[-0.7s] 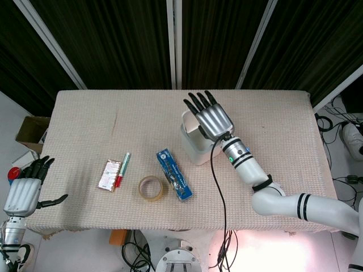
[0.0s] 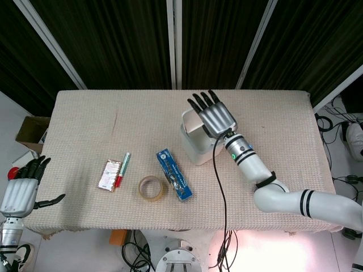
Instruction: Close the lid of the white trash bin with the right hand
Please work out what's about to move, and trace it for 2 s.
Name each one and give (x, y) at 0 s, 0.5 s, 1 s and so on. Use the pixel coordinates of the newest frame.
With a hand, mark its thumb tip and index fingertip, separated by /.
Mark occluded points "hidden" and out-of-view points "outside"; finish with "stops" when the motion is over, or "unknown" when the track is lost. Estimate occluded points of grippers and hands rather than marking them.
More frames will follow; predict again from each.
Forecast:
white trash bin lid: (197, 118) (198, 119) (201, 126) (203, 131) (204, 132)
left robot hand: (65, 195)/(50, 159) (65, 195)/(51, 159) (68, 197)/(55, 161) stops
right robot hand: (204, 126)/(188, 100) (205, 128)/(190, 102) (216, 139)/(200, 115) (223, 152)/(206, 131) (224, 155)/(207, 133)

